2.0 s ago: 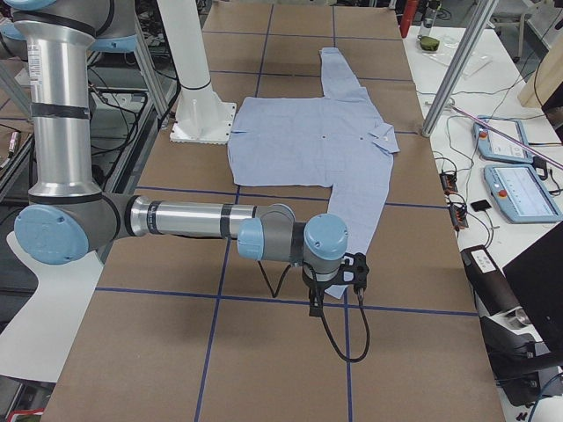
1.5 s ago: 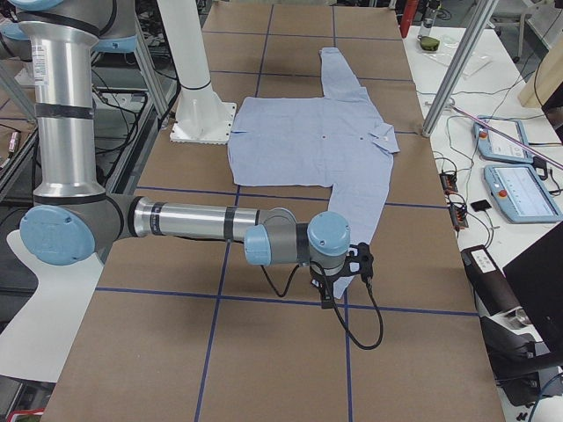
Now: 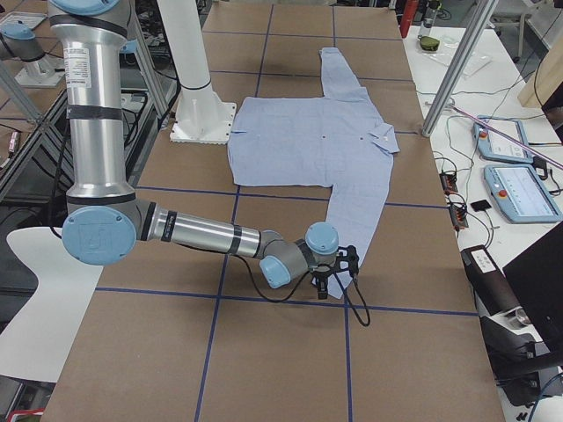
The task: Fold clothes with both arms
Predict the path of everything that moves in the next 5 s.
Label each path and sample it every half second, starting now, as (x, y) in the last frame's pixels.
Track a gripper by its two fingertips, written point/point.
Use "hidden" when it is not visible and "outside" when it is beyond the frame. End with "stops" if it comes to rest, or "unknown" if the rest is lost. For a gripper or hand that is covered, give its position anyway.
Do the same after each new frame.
light blue shirt: (322, 153) (322, 153) (322, 153) (322, 153) (322, 153) (322, 153) (322, 151) (321, 149) (320, 146) (318, 141) (315, 137)
robot's right gripper: (319, 267)/(321, 293) (319, 270)/(320, 295) (318, 276)/(319, 292) (318, 279)/(319, 291) (317, 277)/(317, 291) (317, 278)/(317, 287) (320, 278)/(320, 280) (332, 255)/(332, 255) (350, 191)/(350, 191) (358, 127)/(358, 128) (351, 96)/(352, 96)

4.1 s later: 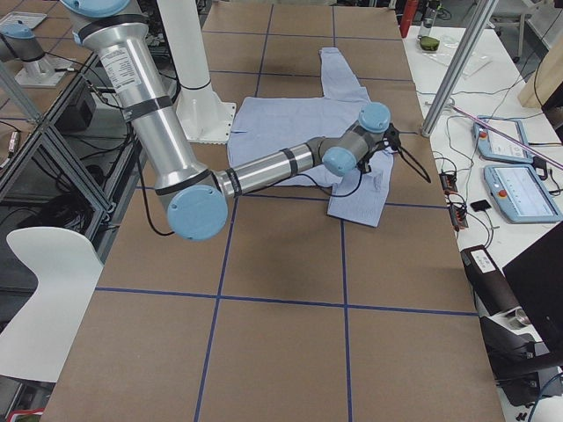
light blue shirt: (320, 145) (317, 140) (315, 137) stops
robot's left gripper: outside outside outside outside outside outside outside/(331, 6) (327, 22)/(330, 28) (324, 38)/(328, 44) (328, 44)/(331, 49) (328, 45)/(331, 50)
robot's right gripper: (354, 176)/(354, 176) (357, 118)/(357, 119) (351, 94)/(351, 94) (350, 92)/(350, 93) (341, 89)/(346, 95) (336, 83)/(346, 95) (339, 89)/(347, 103) (338, 108)/(345, 123) (336, 123)/(344, 139) stops

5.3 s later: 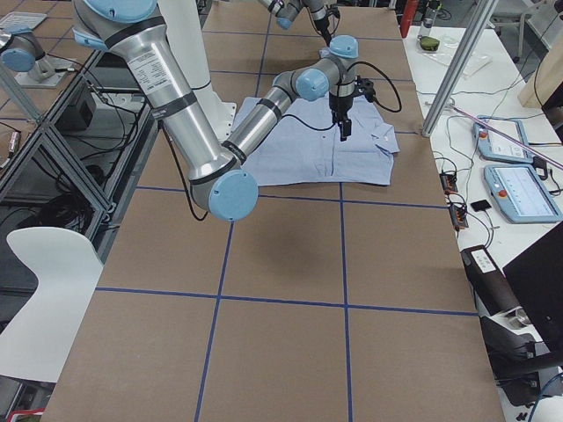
robot's left gripper: (328, 46)/(331, 50) (328, 47)/(330, 50) (328, 49)/(328, 49) (327, 48)/(327, 48) (335, 43)/(335, 43) (341, 53)/(341, 53) (354, 71)/(354, 71) (356, 81)/(356, 81) (346, 102)/(346, 102) (331, 132)/(331, 132) (319, 143)/(319, 143)
robot's right gripper: (335, 124)/(343, 141) (335, 124)/(343, 141) (335, 124)/(343, 141) (333, 128)/(340, 145) (324, 146)/(332, 164) (319, 174)/(328, 194) (312, 193)/(322, 214) (311, 196)/(321, 219) stops

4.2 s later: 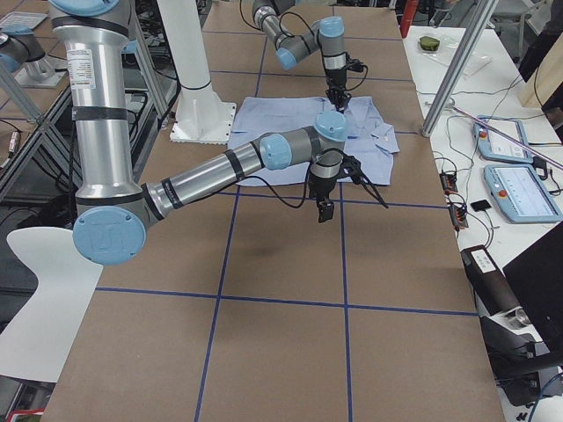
robot's left gripper: (339, 118)/(339, 118) (326, 139)/(326, 139) (317, 145)/(317, 145) (313, 140)/(322, 143) (306, 116)/(313, 121) (294, 83)/(298, 90) (289, 69)/(292, 75) stops
robot's right gripper: (312, 199)/(321, 221) (312, 199)/(321, 221) (313, 199)/(322, 222) (313, 198)/(321, 221) (314, 183)/(320, 206) (307, 166)/(309, 188) (281, 162)/(280, 182) (258, 166)/(256, 184) (253, 171)/(251, 188) (249, 173)/(248, 188) (246, 174)/(245, 188)

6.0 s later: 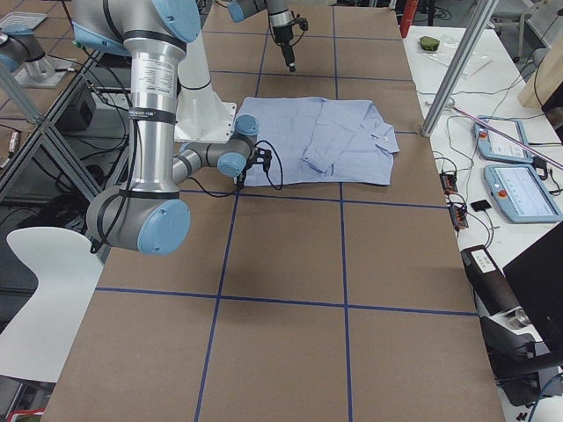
robot's left gripper: (289, 67)/(292, 72) (289, 67)/(292, 72) (288, 65)/(291, 70) (287, 64)/(291, 70) (287, 64)/(291, 70) (287, 64)/(291, 70) (284, 66)/(288, 73) (262, 78)/(265, 86) (248, 89)/(251, 99) (249, 91)/(252, 101) (251, 92)/(254, 101)
robot's right gripper: (241, 176)/(239, 188) (239, 178)/(238, 188) (237, 180)/(236, 186) (237, 180)/(236, 187) (236, 182)/(236, 185) (238, 181)/(238, 181) (244, 171)/(244, 171) (252, 164)/(252, 164) (255, 159)/(255, 160) stops

